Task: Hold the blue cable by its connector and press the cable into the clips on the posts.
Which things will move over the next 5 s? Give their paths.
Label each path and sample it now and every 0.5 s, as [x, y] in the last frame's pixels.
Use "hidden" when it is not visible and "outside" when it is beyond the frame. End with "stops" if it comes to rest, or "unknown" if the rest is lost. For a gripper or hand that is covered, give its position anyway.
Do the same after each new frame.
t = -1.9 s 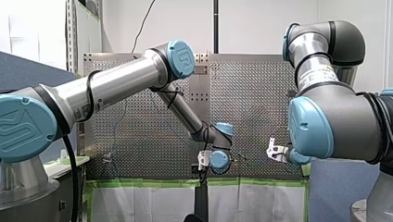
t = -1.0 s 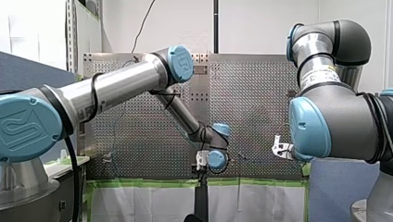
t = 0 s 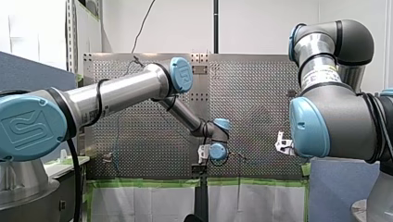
blue cable: [172, 128] [172, 128] [172, 128] [172, 128] [170, 133] [169, 137] stops
robot's left gripper: [225, 152] [222, 147] [220, 146] [220, 144] [219, 148] [219, 152] [224, 162] [235, 158] [239, 163] [243, 160] [242, 165]
robot's right gripper: [290, 148] [290, 144] [285, 146] [281, 143] [278, 144] [278, 145] [277, 145] [276, 146] stops

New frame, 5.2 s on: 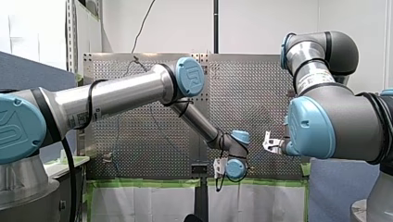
blue cable: [169, 138] [169, 138] [169, 138] [169, 138] [169, 138] [168, 140] [166, 142] [165, 145] [162, 148] stops
robot's left gripper: [243, 165] [245, 161] [244, 163] [244, 163] [243, 165] [241, 158] [239, 154] [233, 150] [232, 143] [231, 136] [231, 148]
robot's right gripper: [274, 147] [274, 147] [274, 147] [274, 147] [275, 150] [278, 161] [278, 162] [277, 159] [277, 163] stops

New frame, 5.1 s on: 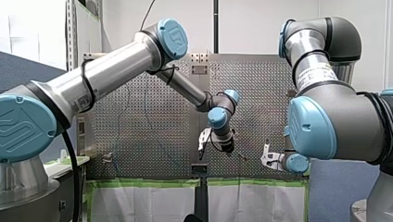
robot's left gripper: [230, 150] [228, 149] [220, 159] [220, 161] [224, 172] [221, 176] [224, 165] [223, 166] [223, 169] [221, 173] [217, 175]

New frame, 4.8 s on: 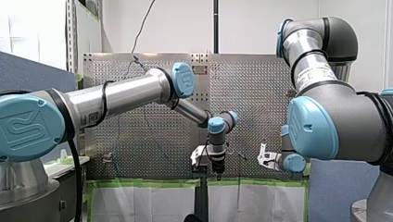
robot's left gripper: [219, 174] [217, 174] [213, 177] [216, 187] [219, 188] [218, 187] [217, 191] [219, 190] [220, 187] [219, 178] [226, 167]

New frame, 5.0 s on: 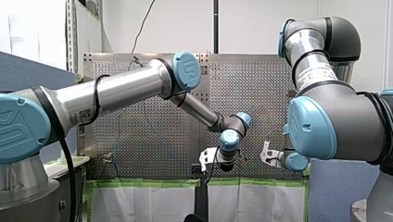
blue cable: [162, 149] [164, 146] [165, 143] [169, 138] [170, 135] stops
robot's left gripper: [226, 167] [224, 174] [229, 171] [235, 166] [235, 163] [232, 155] [232, 156] [230, 158] [230, 160] [230, 162] [227, 162]
robot's right gripper: [275, 160] [276, 160] [278, 157] [280, 155] [279, 153] [279, 153] [280, 152] [278, 151] [283, 151] [283, 147] [284, 146]

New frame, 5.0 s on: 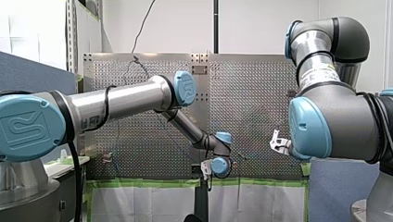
blue cable: [171, 135] [171, 135] [171, 133] [172, 131] [172, 129] [173, 126] [173, 127] [172, 130] [169, 137] stops
robot's left gripper: [227, 162] [225, 161] [224, 156] [224, 155] [223, 153] [221, 151] [225, 152] [224, 156] [231, 150] [234, 153] [239, 157]

